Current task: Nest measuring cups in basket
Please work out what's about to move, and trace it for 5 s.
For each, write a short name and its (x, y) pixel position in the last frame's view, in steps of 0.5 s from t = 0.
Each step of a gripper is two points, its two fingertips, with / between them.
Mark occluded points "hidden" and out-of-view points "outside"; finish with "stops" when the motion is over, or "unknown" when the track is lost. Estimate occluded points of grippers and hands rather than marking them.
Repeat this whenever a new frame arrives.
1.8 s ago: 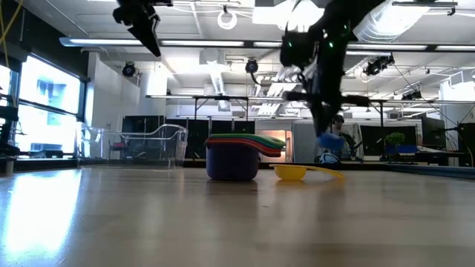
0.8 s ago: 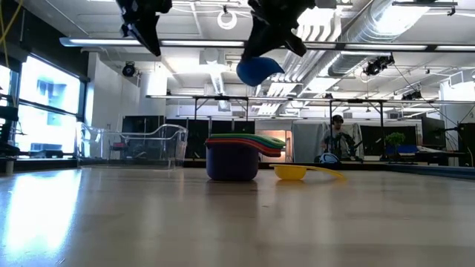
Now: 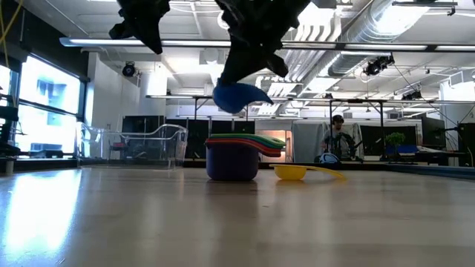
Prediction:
blue measuring cup: (238, 97) (240, 116) (243, 122) (244, 125) (242, 141) stops
robot's right gripper: (224, 84)/(224, 84) (224, 105)/(224, 105) (229, 115)/(229, 115) (229, 115)/(229, 115) (226, 113)/(231, 116) (245, 93)/(250, 95) (270, 108)/(273, 109) (278, 111)/(277, 113) (276, 124)/(273, 125) (286, 150)/(281, 151) (287, 165)/(283, 166)

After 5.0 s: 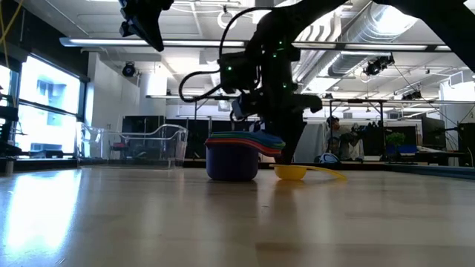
yellow measuring cup: (300, 173) (299, 172) (294, 137) (278, 127) (258, 124) (243, 123) (244, 128) (245, 133) stops
robot's right gripper: (287, 165)/(283, 166) (286, 170)/(286, 170) (294, 143)/(294, 143) (266, 105)/(266, 105) (244, 105)/(244, 105) (244, 119)/(244, 119) (245, 127)/(245, 127) (241, 127)/(248, 128) (247, 105)/(255, 105) (261, 82)/(266, 82) (294, 102)/(300, 103)

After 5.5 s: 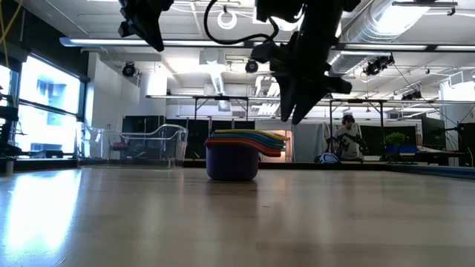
blue measuring cup: (242, 141) (242, 141) (232, 140) (220, 139) stops
yellow measuring cup: (245, 135) (245, 135) (235, 134) (216, 134) stops
green measuring cup: (241, 144) (241, 144) (232, 143) (220, 143) stops
orange measuring cup: (240, 148) (240, 148) (231, 148) (220, 148) stops
red measuring cup: (240, 152) (240, 152) (231, 152) (221, 152) stops
purple measuring cup: (235, 161) (235, 161) (230, 162) (225, 162) stops
robot's left gripper: (162, 52)/(162, 52) (162, 52)/(162, 52) (162, 52)/(162, 51) (162, 52)/(162, 51) (162, 52)/(162, 51) (162, 48)/(162, 48) (162, 48)/(163, 47) (163, 48)/(163, 47) (163, 46)/(163, 46) (182, 46)/(183, 45) (209, 36)/(209, 36)
robot's right gripper: (286, 121)/(294, 123) (282, 147)/(292, 150) (257, 153)/(268, 158) (234, 141)/(245, 149) (236, 101)/(245, 109) (272, 40)/(275, 46) (327, 29)/(326, 36) (366, 49)/(362, 57) (380, 75)/(375, 82) (380, 80)/(375, 87) (380, 80)/(375, 87)

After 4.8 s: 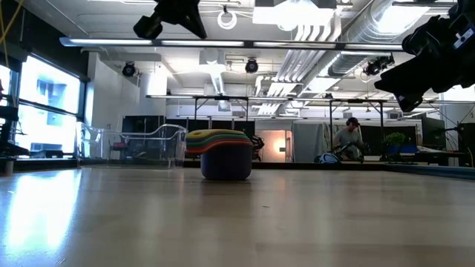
robot's left gripper: (203, 40)/(204, 39) (216, 22)/(216, 22) (224, 19)/(224, 19) (230, 47)/(230, 47) (223, 92)/(225, 91) (206, 102)/(220, 94) (193, 119)/(224, 106) (192, 133)/(226, 123) (196, 154)/(231, 146) (194, 158)/(220, 154) (201, 157)/(217, 154)

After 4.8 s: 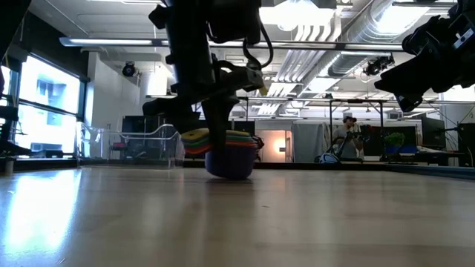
blue measuring cup: (220, 139) (220, 136) (226, 131) (238, 120) (230, 78) (190, 58) (159, 68) (142, 91) (148, 103) (152, 111) (150, 118)
yellow measuring cup: (215, 134) (216, 131) (226, 125) (239, 115) (231, 74) (191, 55) (160, 65) (143, 88) (148, 100) (152, 108) (151, 115)
green measuring cup: (221, 142) (221, 140) (226, 135) (238, 124) (230, 82) (189, 61) (158, 70) (141, 94) (147, 106) (151, 113) (149, 121)
orange measuring cup: (222, 147) (221, 145) (226, 140) (238, 128) (230, 86) (189, 63) (158, 73) (141, 96) (147, 108) (150, 115) (148, 123)
red measuring cup: (223, 151) (222, 149) (226, 145) (238, 134) (229, 90) (188, 66) (157, 76) (140, 99) (146, 110) (150, 117) (148, 126)
purple measuring cup: (229, 161) (224, 159) (226, 154) (236, 142) (228, 97) (186, 70) (155, 81) (138, 103) (145, 115) (149, 122) (149, 131)
robot's left gripper: (201, 157)/(218, 154) (204, 157)/(218, 154) (222, 152)/(229, 150) (236, 144)/(241, 142) (241, 92)/(244, 89) (198, 63)/(202, 61) (174, 77)/(176, 75) (157, 98)/(160, 96) (158, 104)/(160, 101) (157, 114)/(160, 112) (146, 118)/(148, 116)

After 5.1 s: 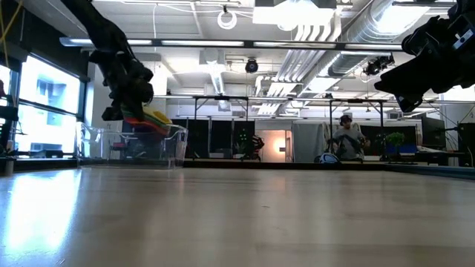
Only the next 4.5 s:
blue measuring cup: (149, 120) (151, 132) (150, 137) (147, 142) (143, 145) (142, 145) (142, 145) (143, 145) (146, 144) (147, 144)
yellow measuring cup: (151, 116) (153, 128) (151, 134) (147, 139) (141, 142) (140, 142) (140, 142) (141, 142) (144, 142) (145, 142)
green measuring cup: (148, 122) (151, 134) (149, 139) (146, 144) (144, 147) (143, 147) (143, 147) (144, 147) (146, 147) (148, 146)
orange measuring cup: (148, 125) (150, 137) (148, 142) (147, 147) (144, 149) (144, 149) (144, 149) (145, 149) stops
red measuring cup: (148, 128) (150, 140) (148, 145) (147, 150) (145, 152) (145, 152) (145, 152) (146, 152) (149, 152) (150, 151)
purple measuring cup: (148, 133) (151, 146) (150, 151) (148, 155) (147, 157) (146, 157) (146, 157) (147, 157) (152, 157) (152, 157)
robot's left gripper: (141, 122)/(143, 120) (139, 134)/(140, 132) (136, 143)/(138, 140) (134, 145)/(138, 139) (129, 145)/(136, 136) (117, 132)/(127, 126) (113, 134)/(123, 132) (116, 135)/(128, 135) (119, 139)/(131, 139) (112, 137)/(125, 138)

